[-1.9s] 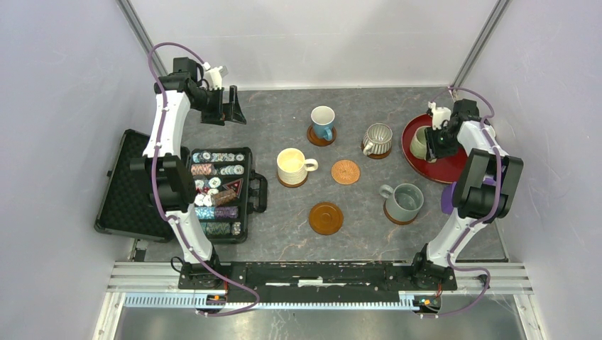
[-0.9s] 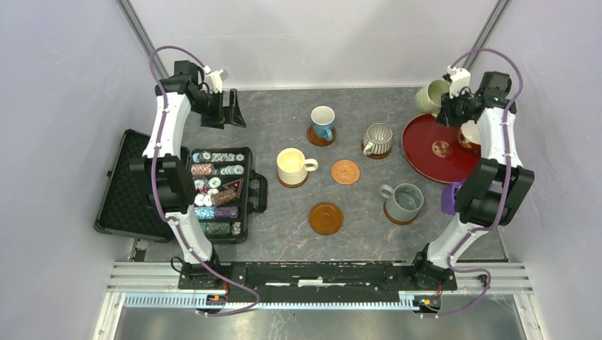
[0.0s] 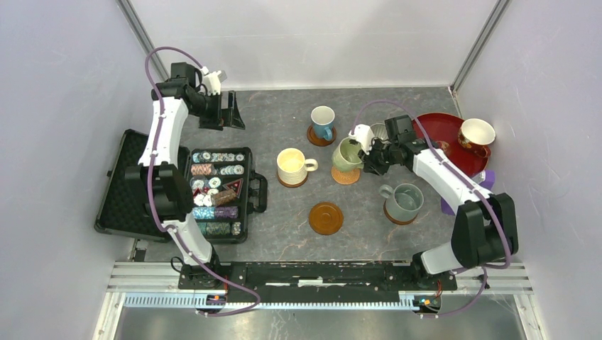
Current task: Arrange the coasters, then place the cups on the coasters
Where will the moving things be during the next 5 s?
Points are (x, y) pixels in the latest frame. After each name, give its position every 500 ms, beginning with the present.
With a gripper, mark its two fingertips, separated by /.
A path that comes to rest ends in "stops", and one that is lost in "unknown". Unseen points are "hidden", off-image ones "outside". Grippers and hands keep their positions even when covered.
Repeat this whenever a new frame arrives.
robot's right gripper: (363, 169)/(365, 166) (363, 172)/(364, 169) (364, 176)/(365, 173) (361, 177)/(365, 168) (361, 167)/(371, 147) (422, 109)/(449, 104) (456, 106)/(485, 105) (466, 122)/(494, 120) (470, 134)/(494, 134) (466, 136)/(479, 137) (454, 135)/(465, 137)

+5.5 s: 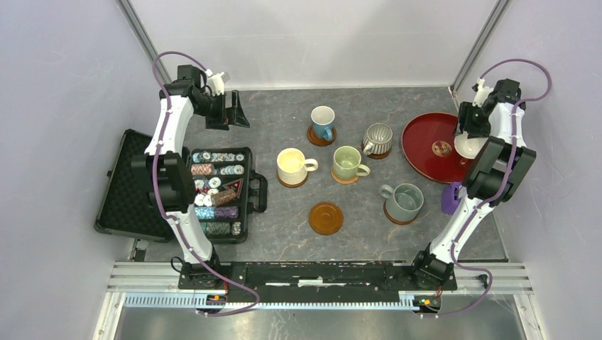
red mug with white interior: (471, 145) (478, 144) (480, 144) (479, 144) (475, 142) (472, 137) (469, 132) (453, 109) (420, 73) (352, 126) (325, 182)
robot's right gripper: (454, 134)/(468, 137) (454, 140)/(474, 140) (461, 141)/(481, 138) (459, 147)/(479, 148) (460, 153)/(477, 157) (466, 151)/(478, 154) (467, 148)/(469, 149) (454, 131)/(456, 131) (426, 90)/(428, 88) (354, 116)/(354, 113) (335, 171)/(333, 169)

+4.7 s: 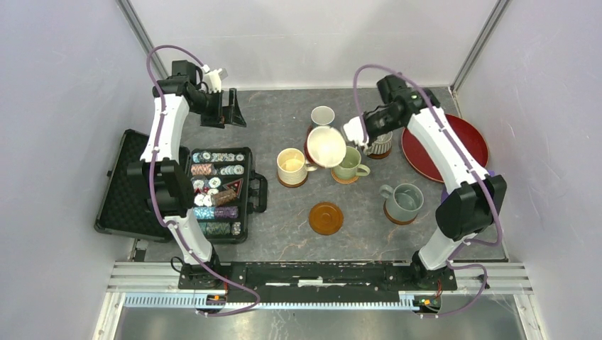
red mug with white interior: (325, 147) (325, 191) (326, 205) (327, 210) stops
robot's right gripper: (340, 140)/(339, 137) (335, 183)/(333, 181) (334, 189)/(331, 188) (336, 196)/(333, 194) (337, 199)/(334, 197) (337, 200)/(334, 198) (337, 200)/(329, 194) (344, 203)/(325, 189) (352, 191)/(334, 170) (387, 182)/(380, 154) (420, 205)/(419, 178)

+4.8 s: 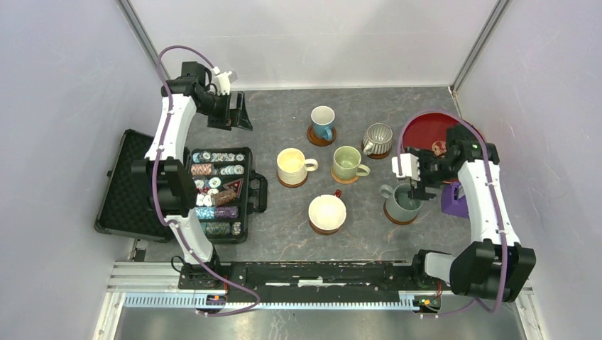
robot's left gripper: (233, 128)/(252, 128) (238, 125)/(257, 126) (237, 126)/(257, 127) (236, 126)/(256, 128) (236, 127)/(257, 129) (237, 127)/(258, 130) (238, 126)/(259, 128) (239, 125)/(260, 127) (241, 124)/(261, 127) (234, 100)/(256, 105) (233, 131)/(254, 135)
robot's right gripper: (408, 194)/(406, 165) (428, 214)/(428, 189) (424, 219)/(425, 204) (417, 222)/(419, 213) (415, 219)/(416, 215) (412, 216)/(413, 212) (409, 211)/(410, 209) (415, 213)/(416, 211) (433, 180)/(438, 173) (398, 128)/(416, 106) (381, 128)/(399, 111)

